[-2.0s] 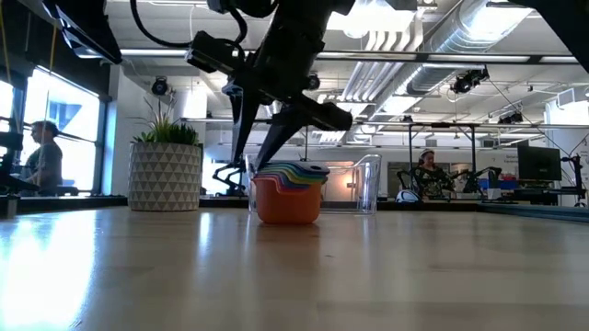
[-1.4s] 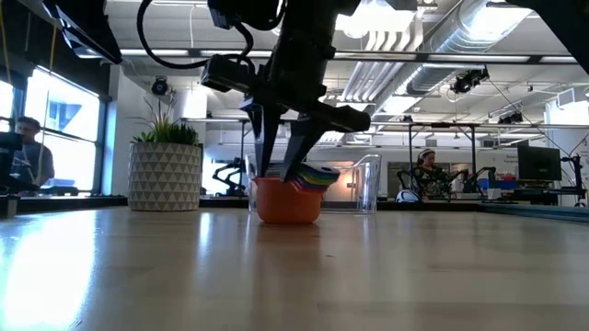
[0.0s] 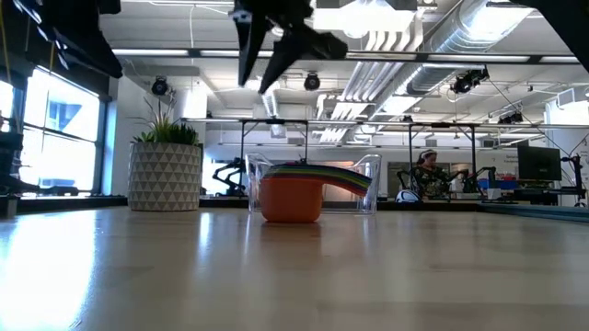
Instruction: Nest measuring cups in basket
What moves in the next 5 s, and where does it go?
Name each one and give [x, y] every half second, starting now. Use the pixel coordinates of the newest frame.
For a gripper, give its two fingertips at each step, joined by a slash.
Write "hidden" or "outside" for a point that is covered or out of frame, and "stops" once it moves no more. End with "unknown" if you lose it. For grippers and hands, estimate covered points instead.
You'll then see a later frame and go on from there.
robot's left gripper: [121, 75]/[121, 71] [146, 51]/[144, 45] [142, 64]/[138, 58] [145, 71]/[140, 65] [146, 79]/[141, 74] stops
robot's right gripper: [247, 92]/[263, 98] [263, 60]/[278, 66] [262, 59]/[277, 66] [266, 62]/[280, 69] [310, 85]/[317, 89] [320, 78]/[322, 82] [372, 89]/[373, 91] [380, 96]/[382, 101] [344, 114]/[351, 125] [323, 126]/[334, 138] [319, 156]/[330, 166]

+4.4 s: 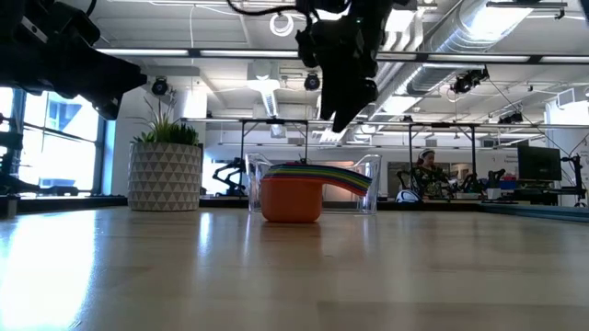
stack of colorful nested measuring cups: [304, 191] [304, 191] [304, 191] [300, 191] [296, 191] [293, 188] [290, 182] [290, 149] [295, 113] [307, 128] [309, 161]
robot's right gripper: [325, 120]/[335, 132] [318, 151]/[329, 161] [318, 170]/[330, 178] [317, 187]/[330, 191] [319, 188]/[327, 190] [319, 187]/[327, 190] [315, 184]/[323, 187] [313, 151]/[321, 156] [313, 118]/[319, 122] [322, 128]/[327, 131] [328, 164]/[333, 166]

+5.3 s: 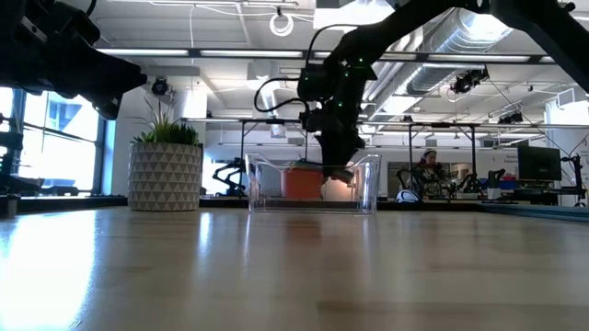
stack of colorful nested measuring cups: [310, 180] [312, 184] [314, 186] [315, 190] stops
robot's right gripper: [327, 177]/[332, 178] [328, 179]/[333, 180] [330, 182]/[337, 183] [330, 182]/[337, 183] [328, 179]/[340, 181] [324, 108]/[338, 114] [373, 65]/[379, 83] [430, 59]/[423, 81] [454, 77]/[440, 101] [452, 113]/[443, 133] [452, 115]/[443, 133]

